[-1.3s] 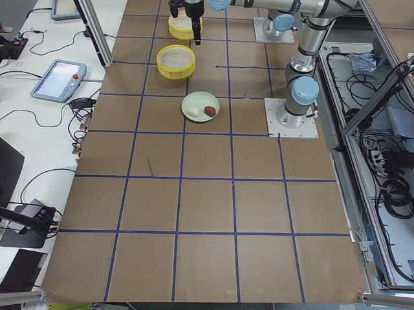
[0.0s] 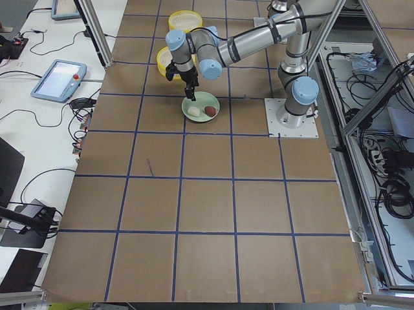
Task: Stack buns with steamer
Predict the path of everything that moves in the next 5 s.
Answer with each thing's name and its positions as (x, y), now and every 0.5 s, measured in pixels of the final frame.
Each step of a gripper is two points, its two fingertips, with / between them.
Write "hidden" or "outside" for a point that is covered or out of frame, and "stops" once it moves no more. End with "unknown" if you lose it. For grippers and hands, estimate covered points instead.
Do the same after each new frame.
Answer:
white bun: (193, 112) (194, 112) (194, 108) (192, 103) (191, 97) (183, 81) (176, 65) (169, 52) hidden hidden hidden
yellow steamer basket: (185, 25) (185, 25) (185, 25) (185, 25) (185, 25) (185, 24) (184, 23) (183, 23) (178, 25) (173, 28) (173, 41)
robot's left gripper: (192, 104)/(196, 91) (186, 116)/(191, 105) (190, 113)/(191, 111) (189, 111)/(189, 111) (185, 101)/(185, 100) (176, 73)/(176, 73) (176, 59)/(176, 58) (179, 65)/(175, 55) (188, 92)/(190, 82) (200, 114)/(206, 103) (204, 118)/(210, 109)
robot's right gripper: outside (182, 4)/outside (184, 12)/(184, 4) (184, 12)/(184, 5) (183, 12)/(184, 5) (185, 15)/(186, 8) (186, 15)/(186, 12) (183, 9)/(183, 9) (181, 4)/(181, 4) (180, 15)/(180, 15) (182, 30)/(183, 29)

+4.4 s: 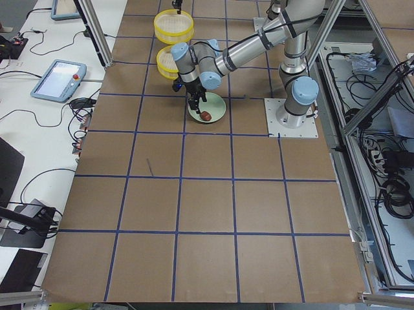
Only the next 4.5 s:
brown bun: (206, 116) (206, 116) (202, 107) (196, 93) (181, 65) (174, 52) (175, 49) (180, 55) (185, 54) (188, 54)
yellow steamer basket: (173, 26) (173, 40) (173, 47) (175, 51) (176, 54) stops
robot's left gripper: (199, 113)/(205, 102) (204, 118)/(209, 108) (204, 112)/(205, 110) (198, 95)/(198, 94) (184, 63)/(183, 62) (174, 46)/(173, 46) (177, 48)/(170, 40) (180, 49)/(168, 36) (181, 55)/(173, 40) (190, 60)/(187, 46)
robot's right gripper: (179, 13)/(180, 12) (182, 28)/(183, 28) (183, 36)/(184, 35) (184, 38)/(185, 37) (184, 39)/(184, 38) (184, 40)/(186, 38) (177, 35)/(183, 27) (180, 7)/outside outside outside

